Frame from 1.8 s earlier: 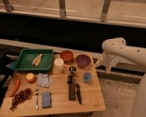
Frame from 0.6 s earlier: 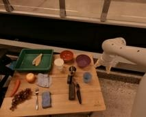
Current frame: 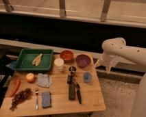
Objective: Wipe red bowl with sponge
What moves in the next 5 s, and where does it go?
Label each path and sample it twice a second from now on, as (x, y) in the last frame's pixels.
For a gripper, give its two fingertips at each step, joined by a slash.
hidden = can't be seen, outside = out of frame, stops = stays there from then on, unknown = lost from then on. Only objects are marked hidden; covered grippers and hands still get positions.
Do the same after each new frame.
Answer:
robot's right gripper: (96, 67)/(110, 72) (96, 66)/(110, 72) (81, 68)/(95, 71) (61, 75)/(76, 75) (57, 77)/(73, 78) (52, 80)/(67, 78) (42, 88)/(57, 84) (39, 91)/(55, 87) (39, 92)/(54, 88) (41, 94)/(55, 90) (42, 97)/(54, 94)

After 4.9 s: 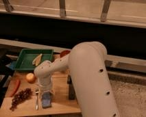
blue sponge: (47, 100) (51, 91) (56, 83) (59, 75) (60, 70) (61, 66) (63, 60) (65, 55) (68, 54) (69, 50) (69, 50)
robot's right gripper: (41, 96)/(55, 93) (45, 96)/(49, 95) (52, 85)/(53, 85) (61, 71)/(62, 71) (60, 71)/(61, 71) (62, 64)/(63, 64) (67, 51)/(68, 51) (67, 49)/(68, 49) (69, 50)/(70, 50) (71, 44)/(72, 44) (71, 46)/(72, 46)

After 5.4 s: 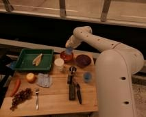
blue sponge: (69, 51) (71, 51) (71, 51) (69, 51) (66, 53) (65, 53) (65, 53) (65, 54) (64, 54) (64, 54) (65, 55)
robot's right gripper: (71, 46)/(72, 46) (74, 47)/(75, 47) (73, 47)/(74, 47) (73, 47)/(73, 47) (66, 49)/(67, 49) (66, 49)/(67, 49) (68, 48)/(69, 48) (66, 49)/(67, 49) (69, 50)/(70, 50) (68, 48)/(69, 48) (66, 50)/(67, 50)

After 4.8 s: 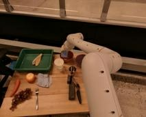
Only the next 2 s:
blue sponge: (64, 54) (66, 55) (67, 52) (65, 54) (68, 54)
robot's right gripper: (66, 49)/(67, 49) (69, 50)/(69, 50) (69, 48)/(70, 48) (67, 50)/(68, 50) (70, 49)/(71, 49)

